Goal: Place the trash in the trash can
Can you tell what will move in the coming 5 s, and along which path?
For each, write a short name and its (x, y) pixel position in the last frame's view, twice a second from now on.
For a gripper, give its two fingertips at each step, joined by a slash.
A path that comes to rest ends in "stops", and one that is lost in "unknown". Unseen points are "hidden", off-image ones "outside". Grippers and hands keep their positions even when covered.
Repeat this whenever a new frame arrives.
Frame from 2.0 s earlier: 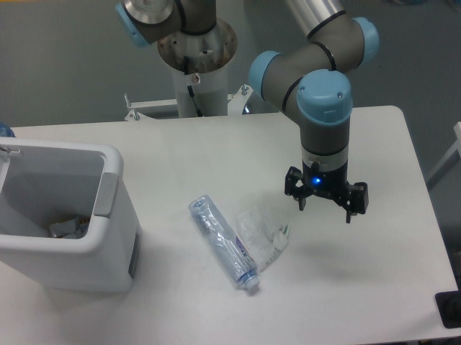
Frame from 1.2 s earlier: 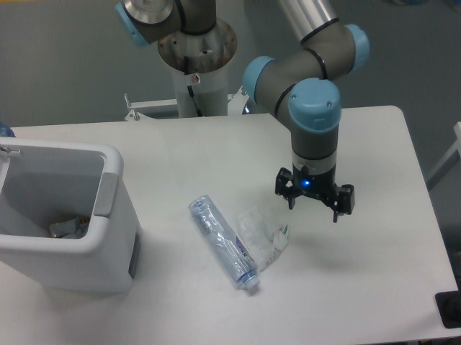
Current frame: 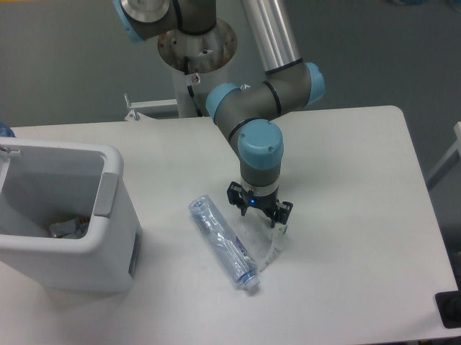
crumpled white plastic wrapper: (263, 236) (256, 239) (272, 246) (261, 259) (220, 253) (149, 231) (77, 203) (59, 208) (65, 214) (71, 220) (71, 220)
gripper: (274, 224)/(245, 213) (262, 223)/(262, 223) (290, 225)/(290, 225) (277, 243)/(277, 243) (245, 235)/(245, 235) (175, 213)/(175, 213) (90, 171)/(90, 171) (84, 173)/(37, 153) (139, 202)/(85, 185) (234, 256)/(181, 247) (257, 277)/(211, 272)

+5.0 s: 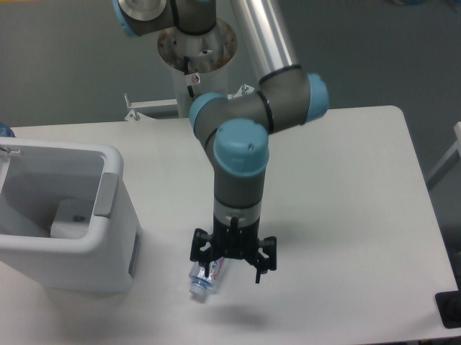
clear plastic bottle: (218, 247) (218, 247) (218, 247) (217, 247) (219, 249) (226, 252) (229, 252) (227, 246) (186, 229) (126, 211) (55, 198)
gripper: (257, 277)/(211, 272) (238, 277)/(197, 267) (226, 278)/(188, 266) (222, 281)/(194, 272) (219, 281)/(198, 274) (231, 284)/(211, 278) (230, 285)/(211, 280) (232, 275)/(213, 269) (189, 259)/(166, 250) (135, 229)/(109, 216) (41, 218)/(15, 201)

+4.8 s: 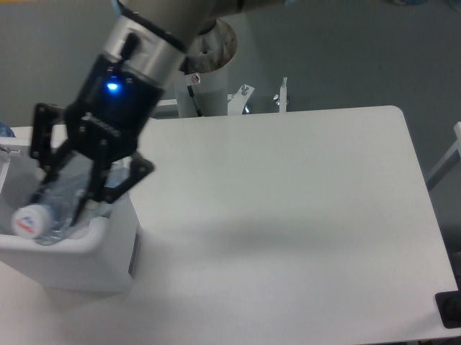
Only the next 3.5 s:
clear plastic bottle: (68, 201) (29, 194) (43, 201) (47, 203) (45, 202) stops
gripper: (74, 216)/(47, 201) outside (8, 226)/outside (46, 225)/outside (180, 238)/(120, 208) (276, 240)/(224, 221) (309, 236)/(261, 225) (331, 228)/(285, 221)

